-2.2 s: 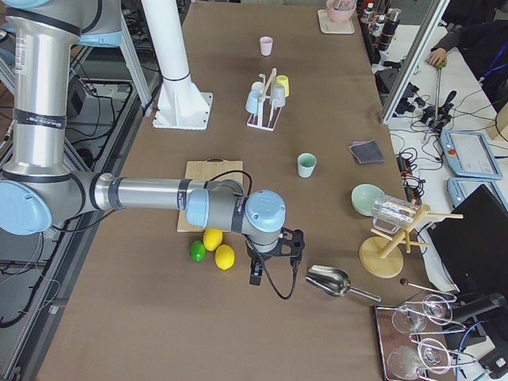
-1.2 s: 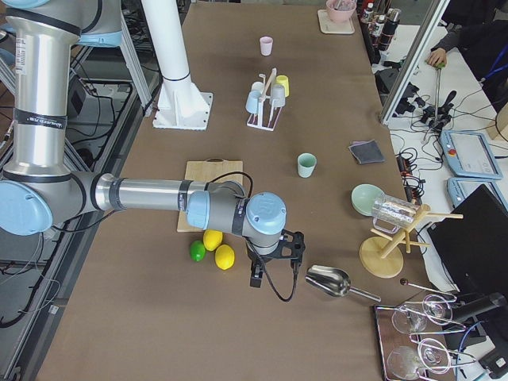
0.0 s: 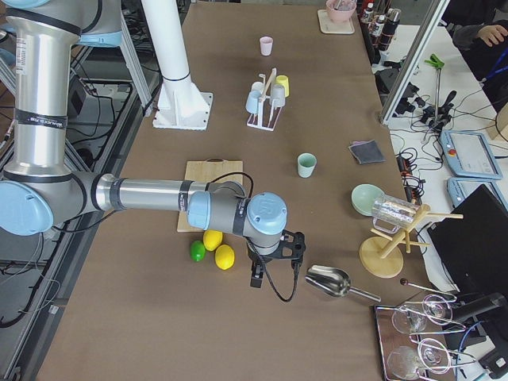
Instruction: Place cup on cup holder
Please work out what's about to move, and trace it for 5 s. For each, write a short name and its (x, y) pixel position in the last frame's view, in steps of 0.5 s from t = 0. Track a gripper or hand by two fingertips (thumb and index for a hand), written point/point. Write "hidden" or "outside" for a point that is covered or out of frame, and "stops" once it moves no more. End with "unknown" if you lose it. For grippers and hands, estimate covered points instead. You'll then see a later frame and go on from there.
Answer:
robot's left gripper: outside outside outside/(283, 4) (288, 1)/(286, 8) (284, 5)/(282, 14) (280, 8)/(278, 18) (282, 10)/(278, 20) (284, 18)/(275, 25) (283, 29)/(274, 35) (281, 40)/(271, 45) (279, 40)/(270, 46)
robot's right gripper: (262, 250)/(258, 279) (264, 249)/(260, 278) (263, 249)/(260, 279) (263, 249)/(259, 278) (264, 248)/(261, 277) (264, 247)/(262, 276) (269, 236)/(271, 264) (280, 203)/(284, 228) (293, 178)/(300, 199) (311, 158)/(320, 178) (312, 141)/(322, 158)

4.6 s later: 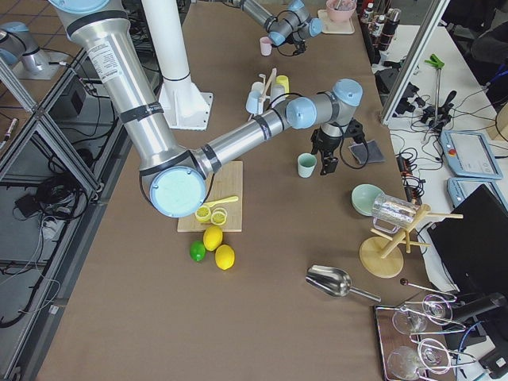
pink cup: (266, 46) (266, 46) (266, 46) (266, 46) (266, 46) (266, 45) (265, 44) (267, 44) (277, 45) (278, 44) (280, 41)
robot's left gripper: (281, 40)/(271, 45) (278, 41)/(269, 46) (274, 41)/(266, 46) (271, 39)/(263, 45) (270, 41)/(262, 47) (269, 40)/(262, 46) (267, 39)/(260, 44) (270, 38)/(263, 43) (281, 41)/(273, 44) (279, 42)/(270, 45) (286, 39)/(276, 42)
robot's right gripper: (314, 154)/(323, 173) (311, 141)/(323, 157) (314, 143)/(326, 159) (324, 143)/(334, 159) (325, 148)/(333, 163) (313, 146)/(320, 161) (312, 150)/(322, 165) (311, 154)/(321, 169) (310, 158)/(320, 172) (308, 157)/(317, 172) (302, 157)/(311, 172)

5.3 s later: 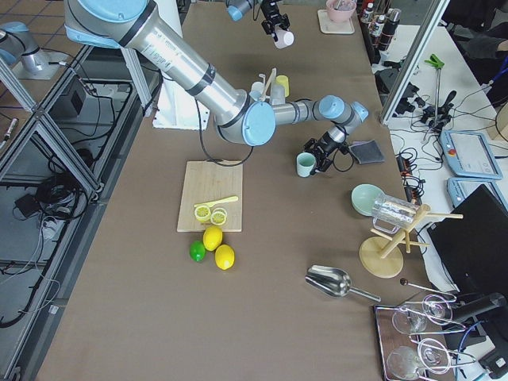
pink cup: (283, 39) (275, 45) (266, 51) (264, 55) (264, 59) (264, 64) (264, 69) (262, 75) (260, 81) stops
mint green cup: (306, 164) (305, 164) (303, 164) (308, 161) (313, 157) (321, 138) (329, 119) (327, 116) (325, 113) hidden hidden
robot's left gripper: (287, 37)/(277, 41) (284, 37)/(275, 41) (268, 50)/(260, 54) (266, 52)/(259, 56) (266, 59)/(258, 64) (266, 64)/(258, 69) (266, 68)/(258, 73) (266, 69)/(257, 75) (266, 65)/(255, 71) (272, 57)/(260, 65) (285, 45)/(275, 51)
robot's right gripper: (301, 160)/(310, 174) (300, 163)/(311, 177) (298, 162)/(308, 176) (298, 163)/(306, 174) (307, 154)/(314, 166) (320, 132)/(329, 145) (323, 116)/(332, 129) (325, 107)/(335, 120) (323, 106)/(333, 118) (317, 98)/(327, 109) (307, 81)/(318, 91)

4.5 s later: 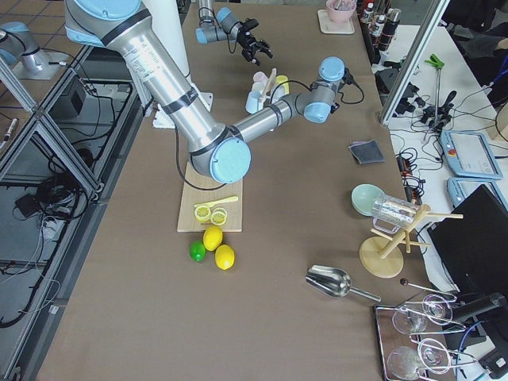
human hand: outside outside outside outside outside outside outside (494, 66)/(489, 72) (477, 69)/(473, 75) (460, 72)/(456, 78) (458, 71)/(454, 78)
robot's left gripper: (271, 58)/(260, 65) (284, 46)/(275, 51) (278, 28)/(275, 35) (273, 10)/(275, 20) outside/(273, 2) outside outside outside outside stops
robot's right gripper: (317, 99)/(327, 110) (307, 82)/(318, 92) (296, 73)/(309, 81) (288, 72)/(301, 79) (279, 75)/(292, 82) (275, 79)/(288, 86) (274, 82)/(287, 88) (272, 84)/(285, 91) (270, 86)/(285, 94) (273, 84)/(290, 93) (296, 88)/(313, 99)

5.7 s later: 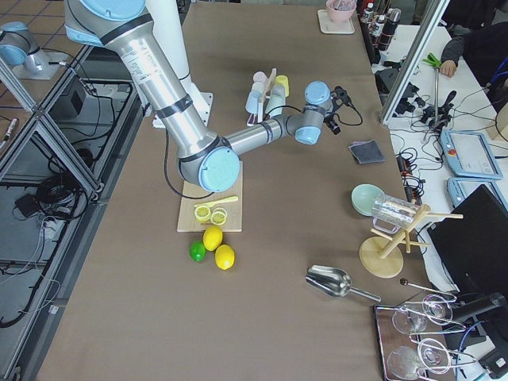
robot's right gripper: (322, 115)/(334, 130) (328, 139)/(335, 154) (303, 157)/(308, 172) (285, 196)/(290, 216) (275, 246)/(278, 273) (269, 261)/(268, 291) stops

